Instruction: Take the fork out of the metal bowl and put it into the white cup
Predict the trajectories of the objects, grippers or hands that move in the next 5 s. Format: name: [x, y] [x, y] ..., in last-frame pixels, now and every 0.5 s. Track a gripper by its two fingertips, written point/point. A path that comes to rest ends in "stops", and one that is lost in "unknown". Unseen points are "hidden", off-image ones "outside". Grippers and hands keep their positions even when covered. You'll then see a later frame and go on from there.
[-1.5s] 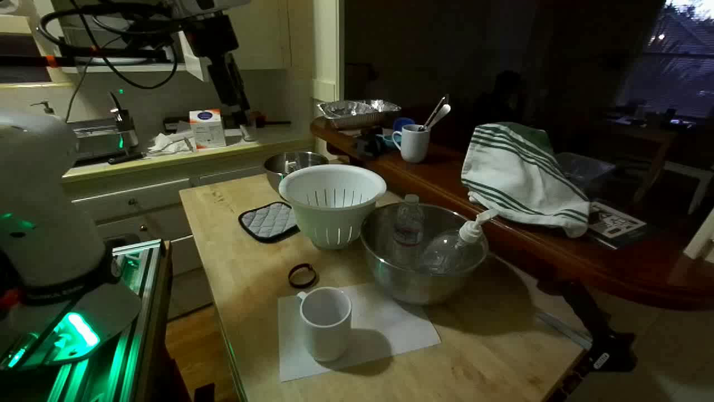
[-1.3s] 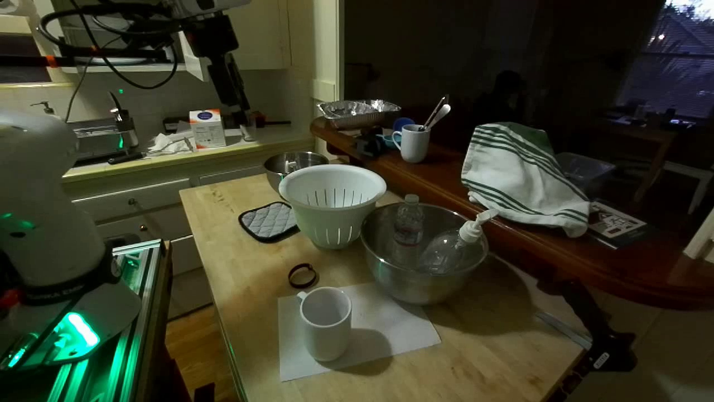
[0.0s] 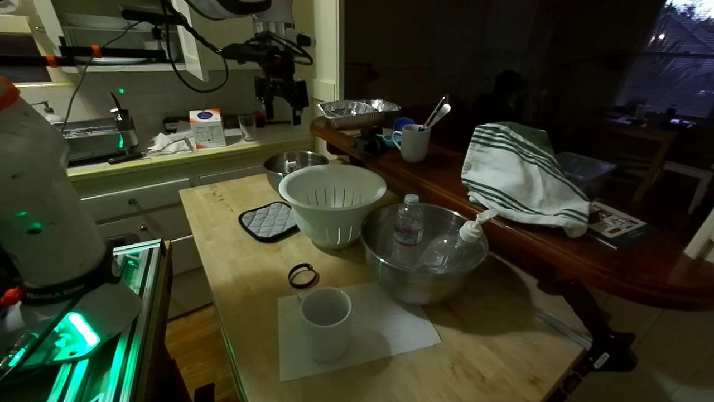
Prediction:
metal fork: [297, 175] [297, 175] [297, 175] [297, 175] [297, 175] [297, 175] [299, 175] [302, 168] [309, 145] [324, 119] [349, 85]
gripper: [297, 125]/[272, 120] [302, 140]/[274, 135] [313, 163]/[285, 161] [317, 159]/[290, 159] [319, 159]/[295, 163] [310, 167]/[291, 170] [303, 173]/[298, 174] [299, 164]/[298, 165] [304, 135]/[303, 135] [316, 121]/[315, 122] [346, 65]/[345, 66]

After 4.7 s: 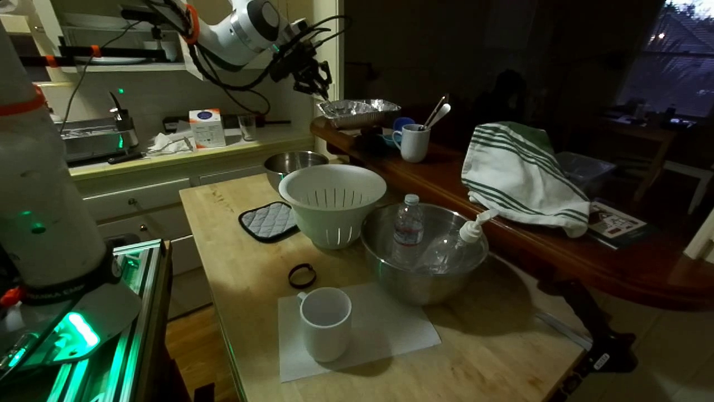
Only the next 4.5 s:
metal fork: [331, 107] [359, 72] [376, 55] [390, 60] [403, 71] [413, 84] [409, 102] [409, 114] [412, 123] [414, 131]
gripper: [329, 97]/[328, 98] [358, 50]/[357, 52] [368, 38]/[367, 39] [396, 33]/[394, 33] [417, 42]/[415, 43] [422, 53]/[420, 53] [417, 74]/[416, 74] [419, 82]/[417, 82] [421, 92]/[420, 92] [425, 106]/[416, 104]

